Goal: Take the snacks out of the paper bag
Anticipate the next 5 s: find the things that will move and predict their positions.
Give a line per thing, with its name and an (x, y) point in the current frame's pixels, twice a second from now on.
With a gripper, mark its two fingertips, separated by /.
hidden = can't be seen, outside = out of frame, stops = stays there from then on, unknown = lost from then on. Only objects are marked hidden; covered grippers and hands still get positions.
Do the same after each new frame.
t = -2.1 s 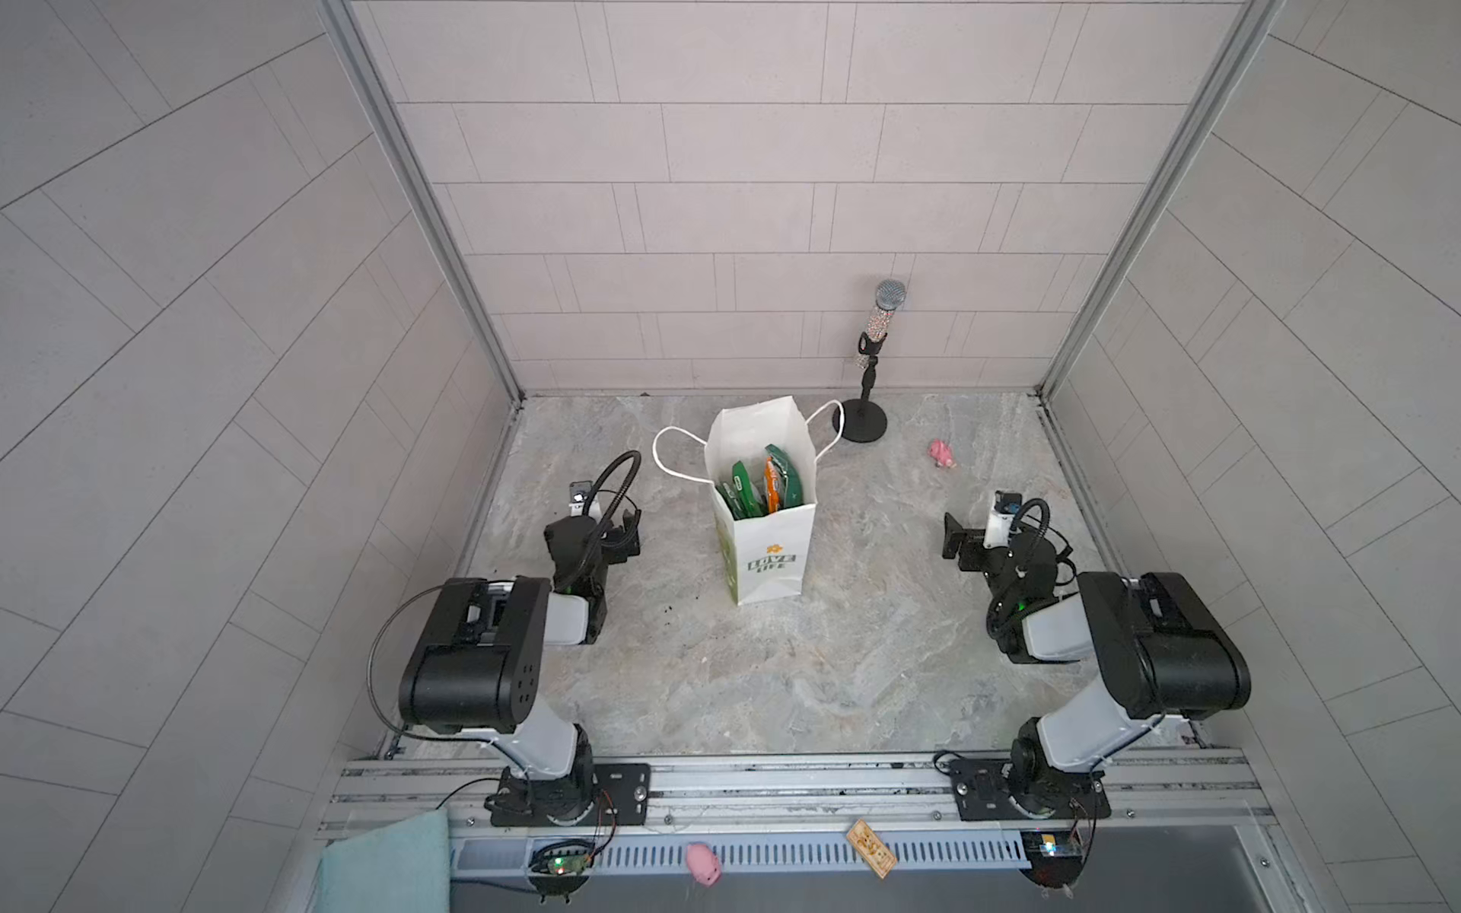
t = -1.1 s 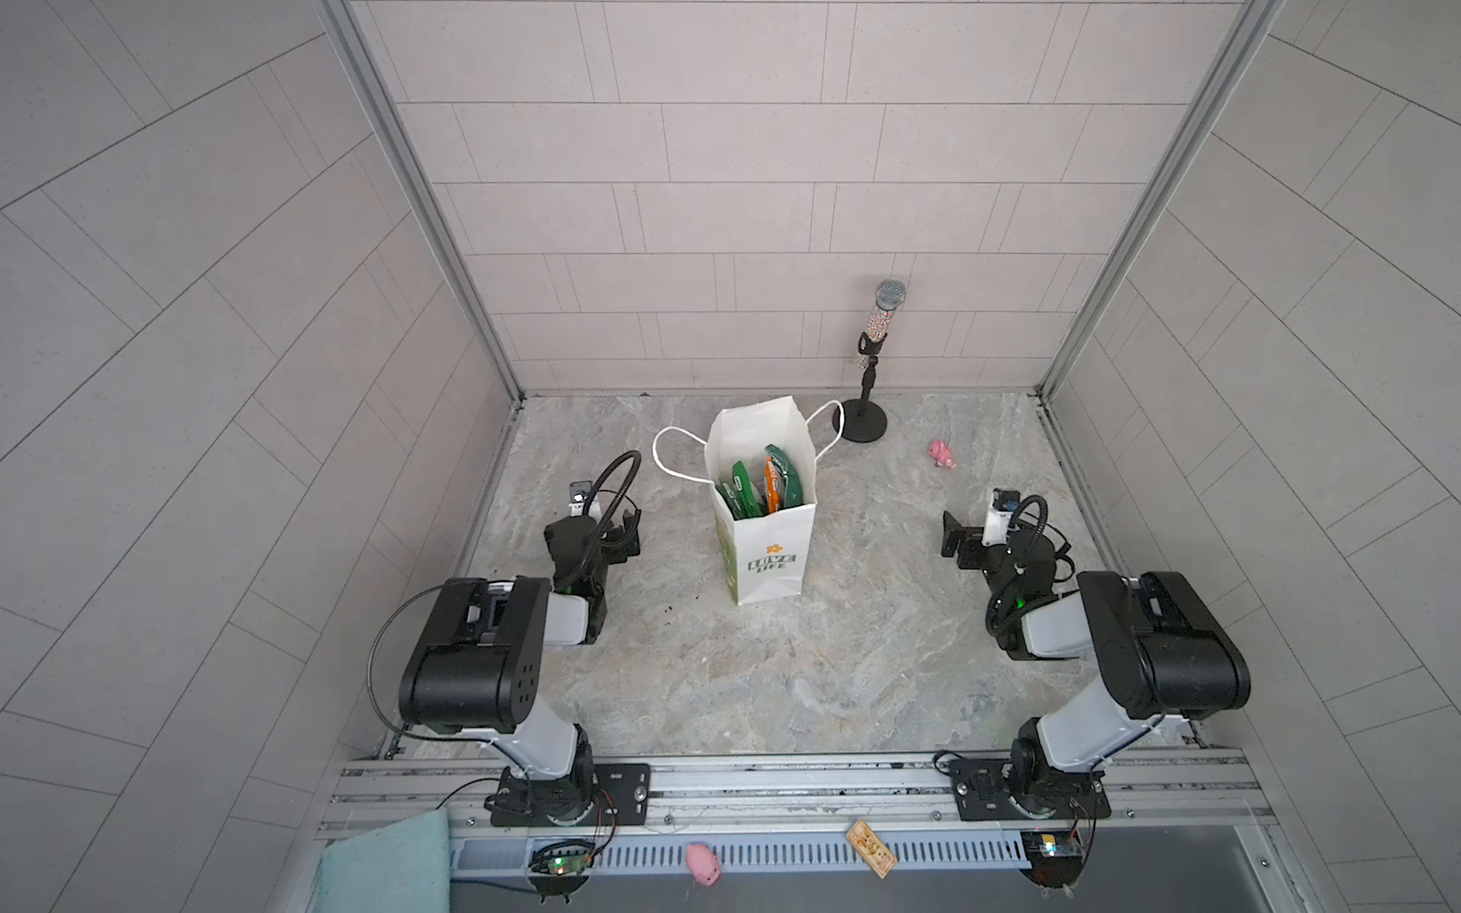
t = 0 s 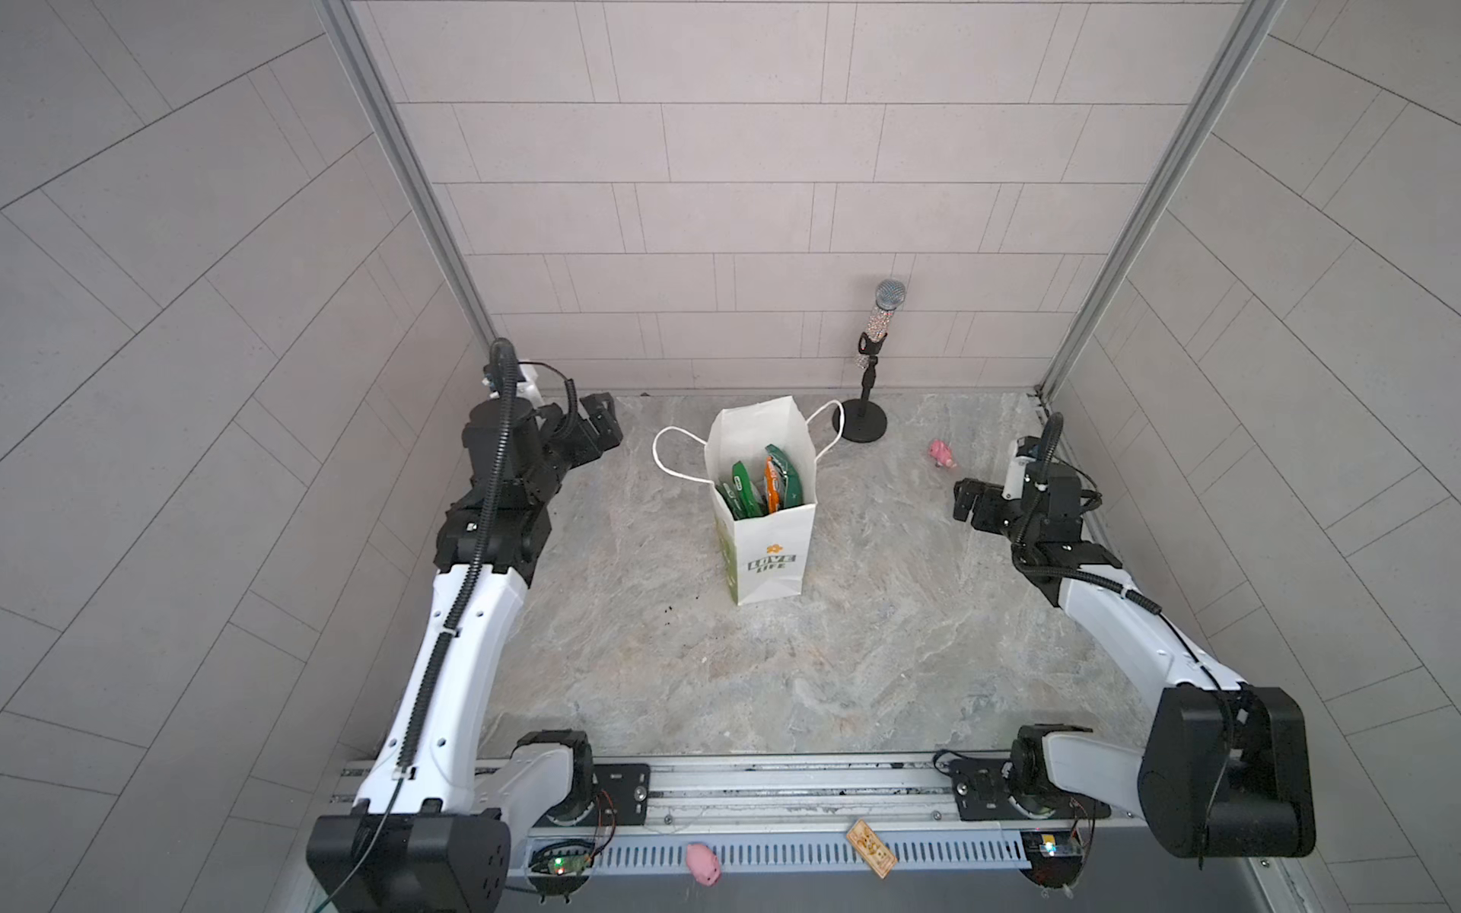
white paper bag: (762, 498) (762, 498) (762, 498) (750, 496) (736, 494) (747, 499) (781, 514) (787, 516) (796, 518) (806, 538) (815, 560)
green and yellow snack packet: (746, 493) (746, 493) (746, 493) (734, 489) (720, 485) (742, 488) (774, 500) (780, 508) (789, 515) (804, 539) (814, 558)
green and yellow snack packet: (733, 502) (733, 502) (733, 502) (718, 497) (703, 492) (726, 497) (750, 505) (760, 507) (771, 513) (795, 538) hidden
orange snack packet: (772, 488) (772, 488) (772, 488) (759, 487) (745, 484) (763, 488) (799, 509) (805, 518) (814, 527) (827, 557) hidden
dark green snack packet: (785, 479) (785, 479) (785, 479) (775, 478) (763, 477) (779, 481) (818, 503) (826, 511) (831, 522) (840, 540) hidden
left gripper: (589, 399)/(610, 395) (673, 432)/(682, 416) (672, 449)/(676, 437) (683, 431)/(687, 421) (695, 412)/(700, 402) (747, 425)/(751, 416) (798, 459)/(803, 449) (823, 472)/(827, 462) (837, 470)/(842, 461) (854, 488)/(858, 479) (864, 504)/(868, 495)
right gripper: (954, 495)/(961, 479) (922, 523)/(920, 501) (890, 538)/(884, 517) (834, 555)/(825, 536) (776, 573)/(765, 554) (821, 582)/(814, 559) (912, 556)/(908, 530) (937, 533)/(919, 495) (874, 555)/(848, 523) (870, 582)/(849, 555) (876, 598)/(858, 571)

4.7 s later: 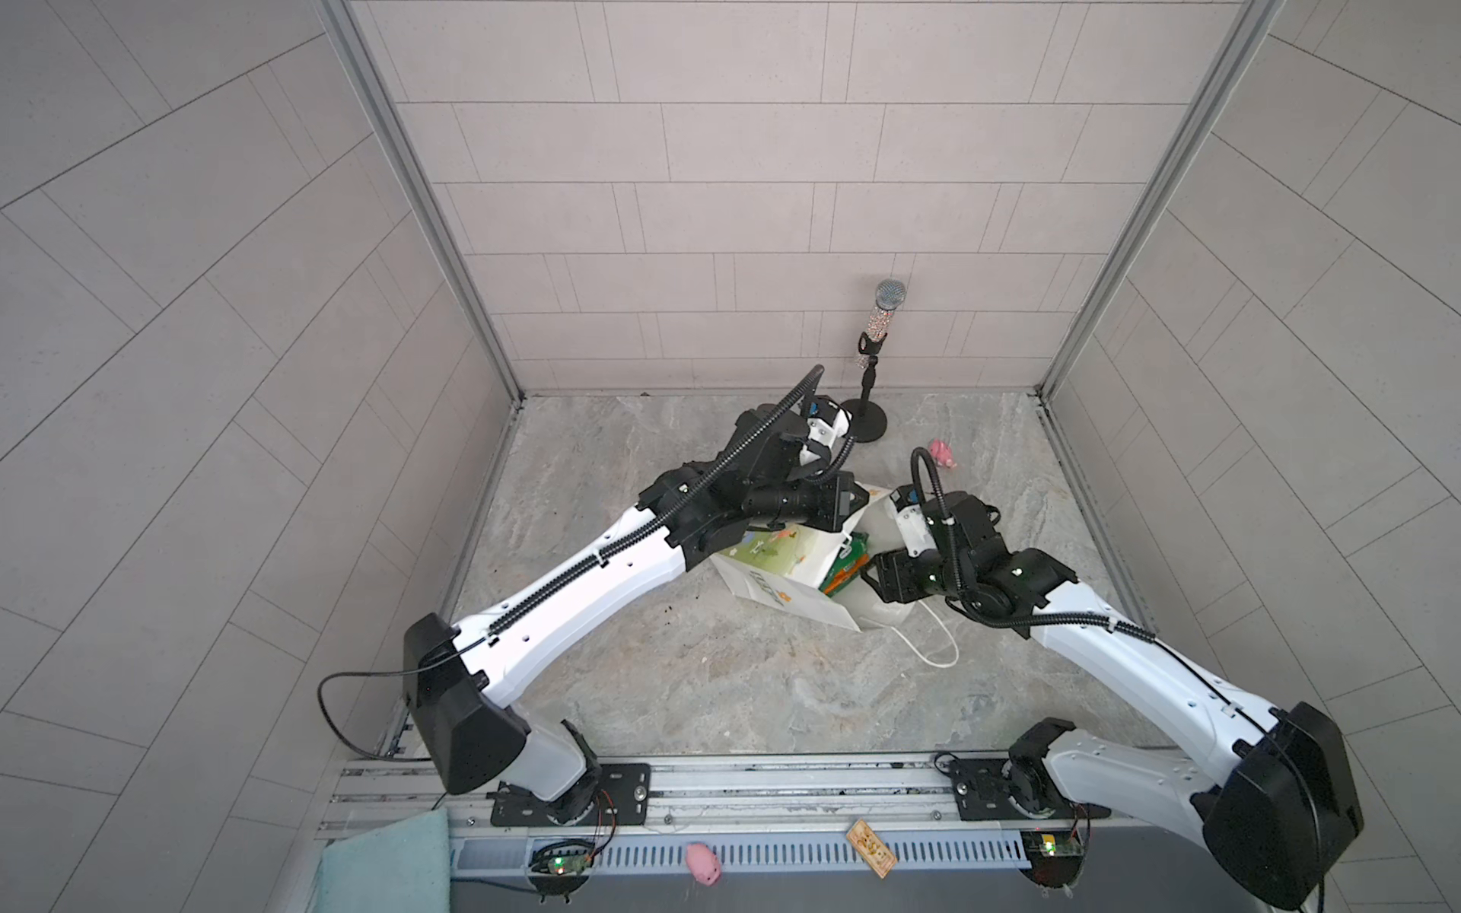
right gripper: (877, 596)/(858, 568) (875, 600)/(857, 573) (869, 606)/(853, 580) (864, 601)/(855, 577) (861, 589)/(857, 566) (850, 582)/(851, 558) (840, 577)/(845, 553) (843, 574)/(848, 550) (854, 572)/(859, 548) (848, 569)/(853, 546) (840, 561)/(845, 546)

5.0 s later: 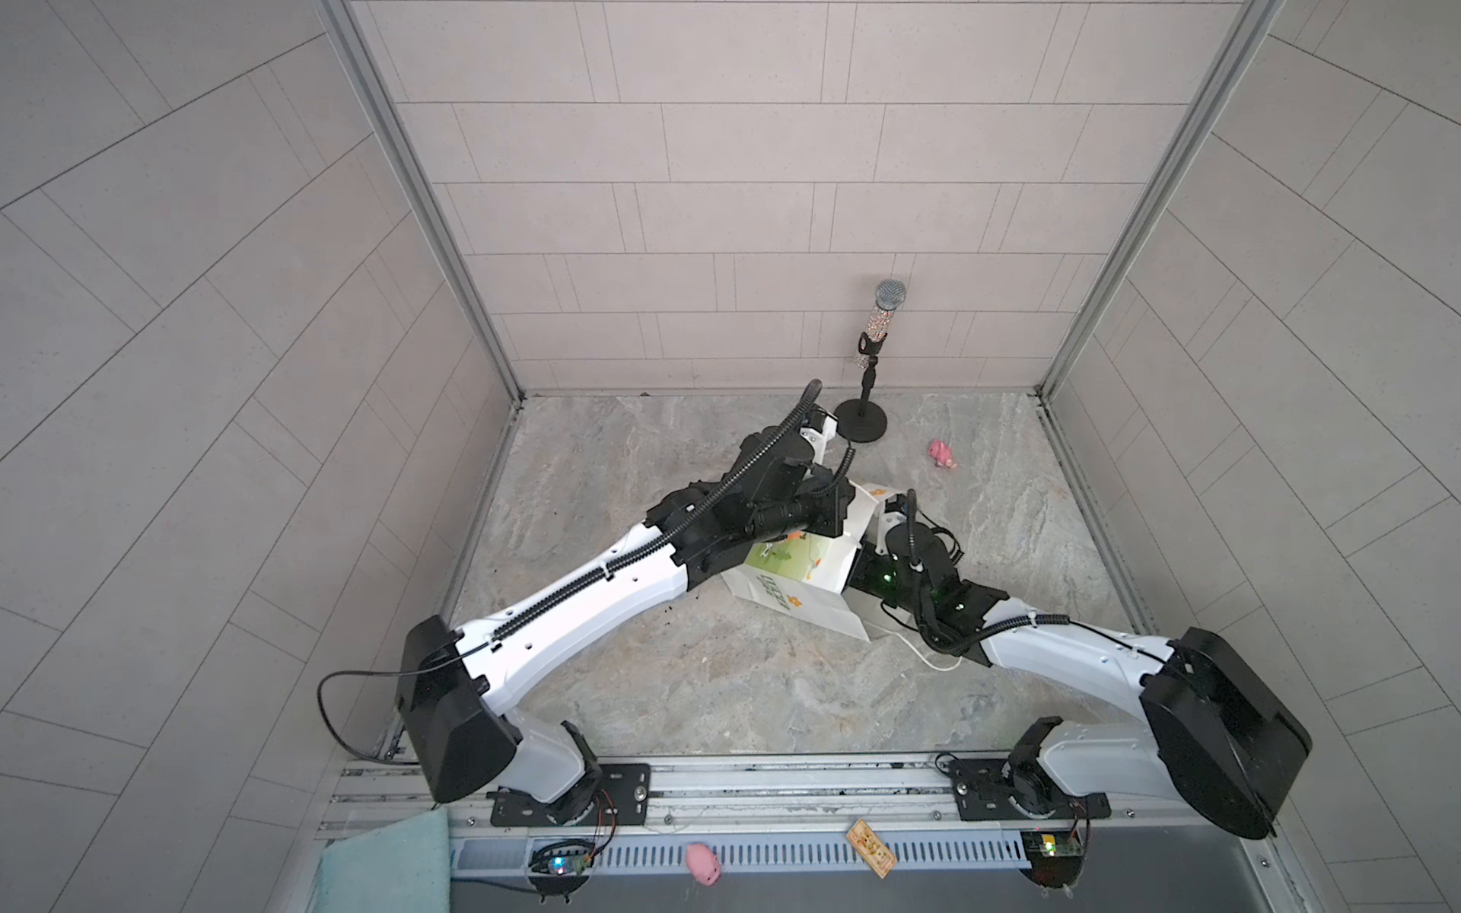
green and yellow snack packet: (817, 559) (817, 557) (831, 557) (847, 553) (864, 549) (893, 535) (938, 515) (966, 510) (963, 506) (922, 498) (930, 507)
left gripper: (851, 498)/(856, 488) (833, 493)/(838, 484) (815, 498)/(819, 488) stops
right gripper: (840, 561)/(845, 546) (842, 557)/(845, 550) (851, 557)/(854, 550) (860, 543)/(863, 536) (871, 530)/(873, 523) (900, 514)/(902, 508) (946, 497)/(949, 490) (975, 490)/(977, 484) (972, 485)/(974, 478) (931, 477)/(934, 470) (951, 493)/(953, 487)

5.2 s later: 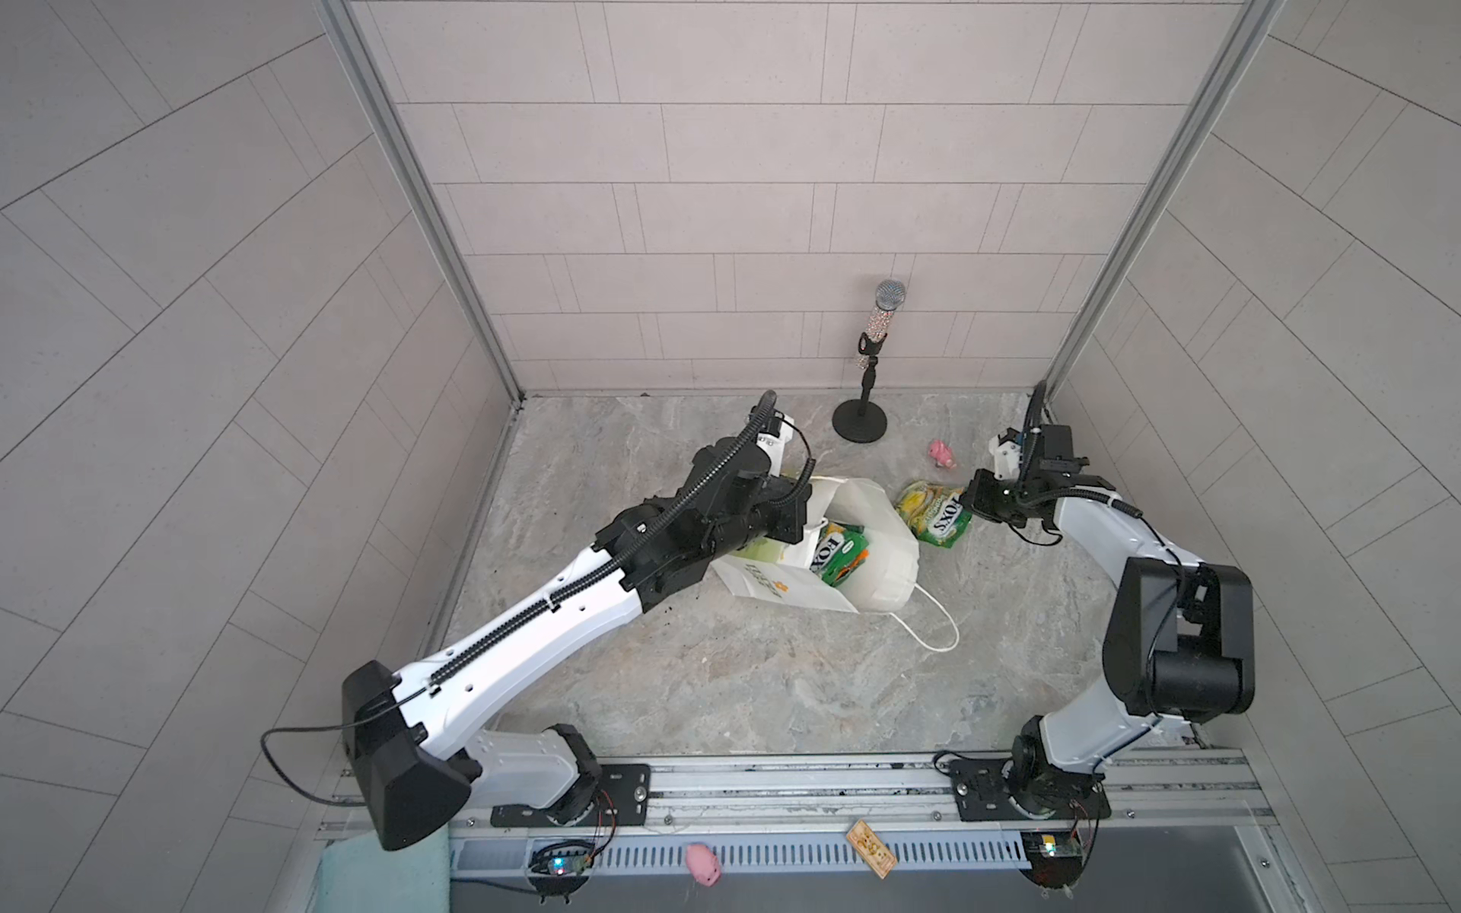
right gripper: (959, 500)/(961, 493) (966, 502)/(968, 491) (970, 500)/(979, 470) (934, 534)/(934, 504) (899, 568)/(890, 539) (863, 603)/(845, 573) (842, 619)/(826, 587) (840, 614)/(826, 582) (851, 600)/(845, 571) (842, 587)/(838, 559) (840, 580)/(838, 552)

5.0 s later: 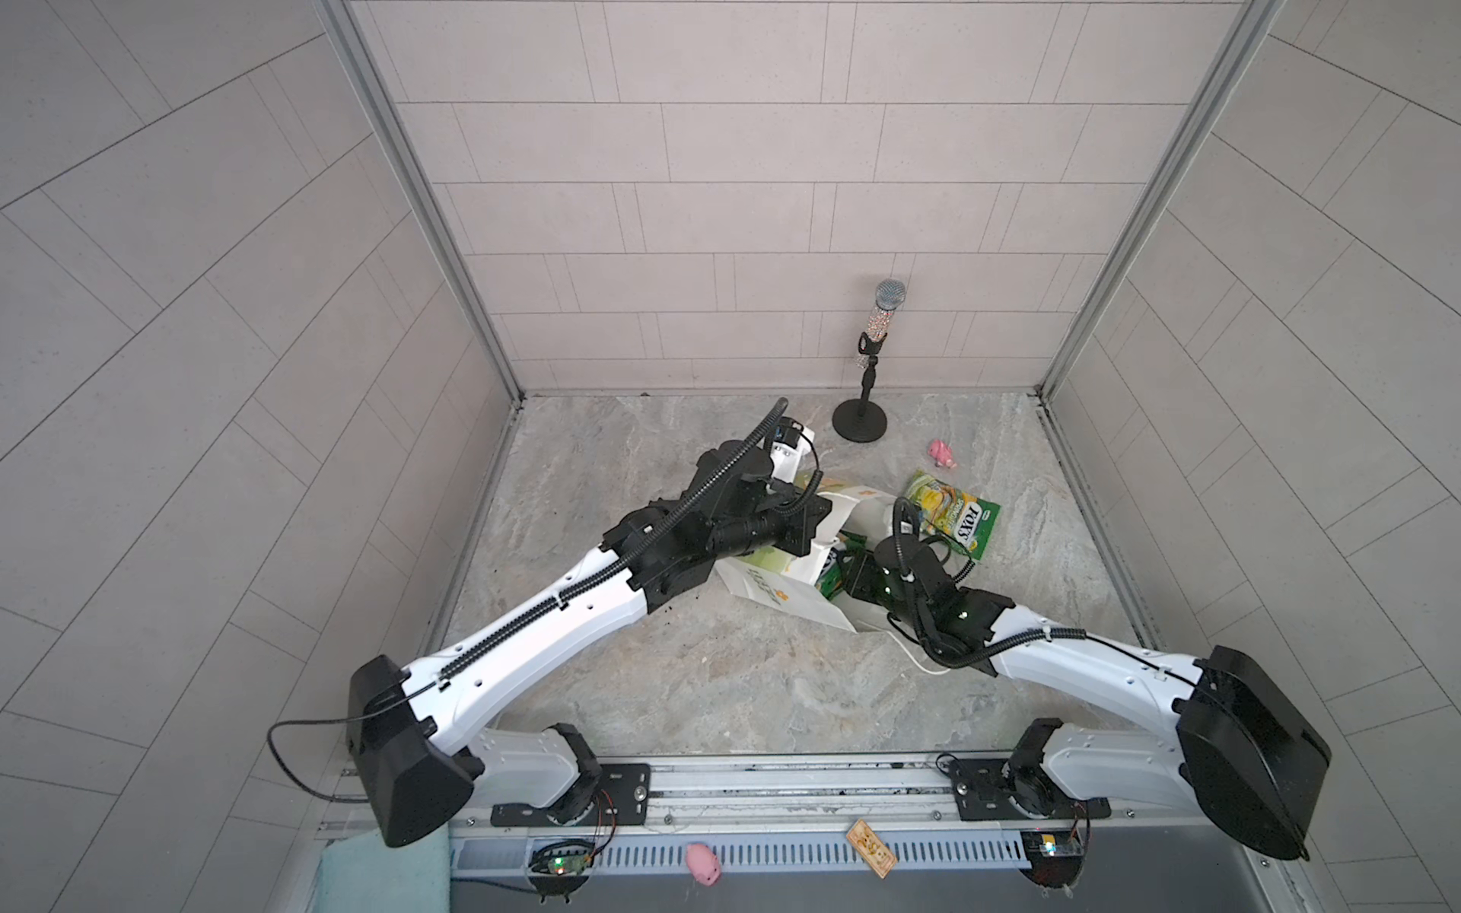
green and yellow snack packet: (822, 561) (822, 561) (819, 559) (819, 558) (823, 556) (831, 554) (841, 552) (863, 540) (905, 527) (957, 514) (1001, 504)
right gripper: (840, 580)/(838, 552) (847, 577)/(845, 550) (836, 571)/(833, 546) (833, 556)/(834, 543) (836, 544)/(838, 536) (843, 536)/(845, 529) (853, 531)/(856, 524) (879, 522)/(881, 516) (921, 516)/(924, 510) (973, 510)/(976, 503) (1015, 504)/(1020, 497)

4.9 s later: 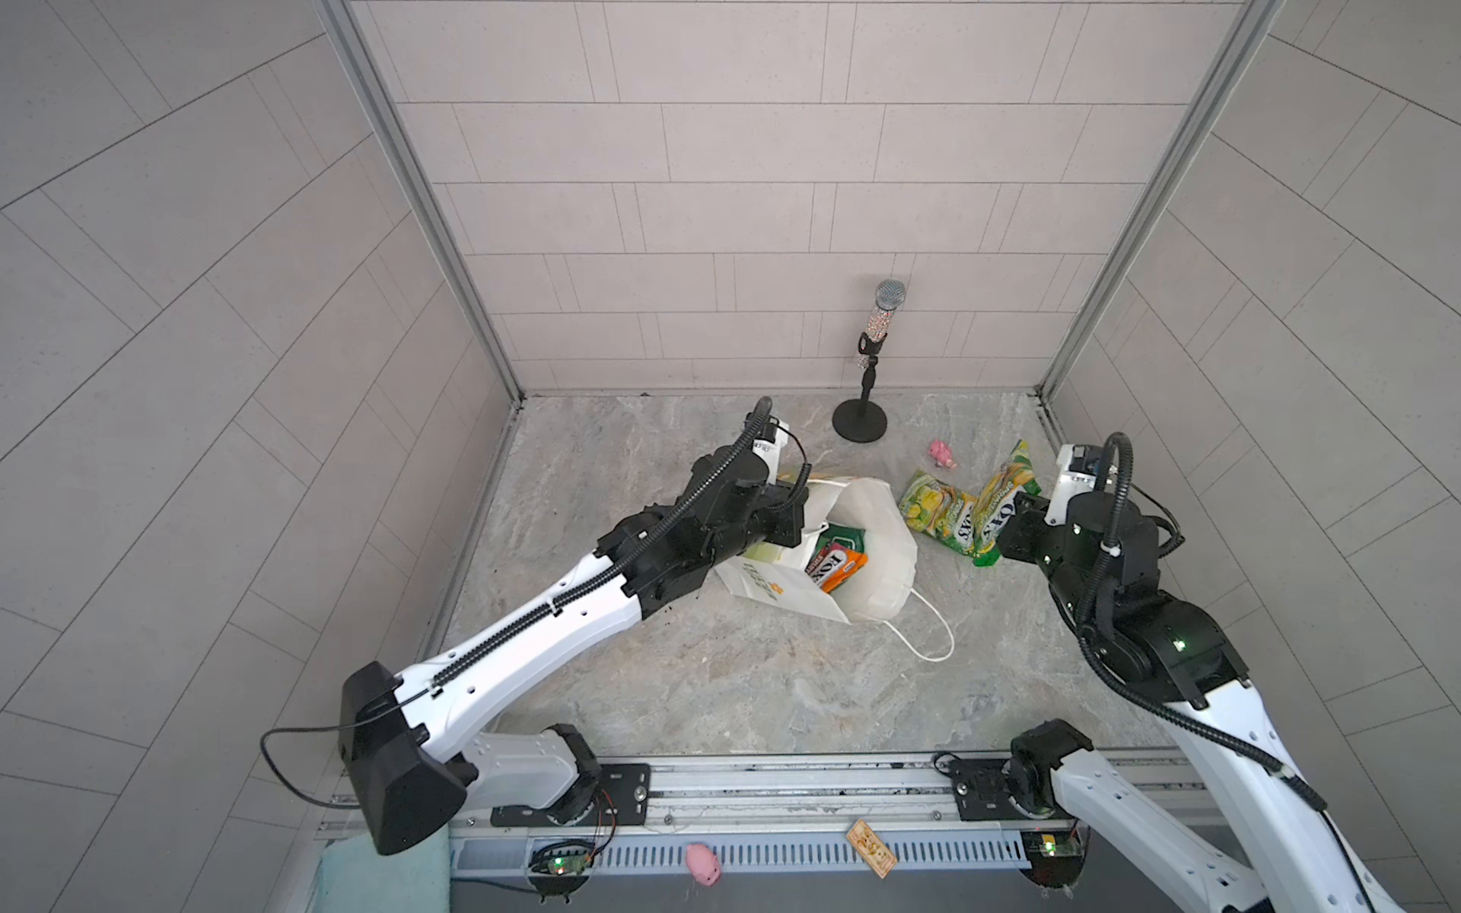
green and yellow snack packet: (998, 504) (1016, 500) (1025, 469) (1025, 484) (1026, 507) (1034, 516) stops
right gripper: (1013, 504)/(1018, 498) (1022, 500)/(1026, 494) (1037, 468)/(1042, 461) (1050, 486)/(1055, 479) (1052, 513)/(1060, 500) (1057, 525)/(1073, 500) (1012, 526)/(1011, 496) (963, 535)/(945, 500) (915, 579)/(888, 544) (879, 607)/(854, 573) (868, 619)/(842, 587)

